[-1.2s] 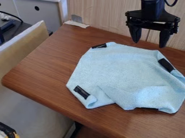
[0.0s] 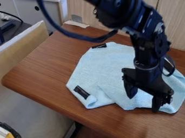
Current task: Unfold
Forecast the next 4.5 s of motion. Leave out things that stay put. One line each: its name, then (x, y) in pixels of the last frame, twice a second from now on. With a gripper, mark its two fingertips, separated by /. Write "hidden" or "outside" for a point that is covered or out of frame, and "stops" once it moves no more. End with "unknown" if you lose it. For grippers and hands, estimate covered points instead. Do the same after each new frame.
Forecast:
light blue cloth: (127, 77) (127, 77) (127, 77) (127, 78) (128, 79) (131, 80) (135, 89) (136, 93) stops
black robot gripper: (130, 99)/(154, 112) (135, 101)/(153, 114) (139, 103)/(151, 116) (143, 108)/(147, 112) (149, 106)/(153, 110) (159, 105)/(163, 108) (158, 123)/(162, 127) (154, 134)/(161, 137) (152, 130)/(167, 137) (153, 113)/(174, 132)

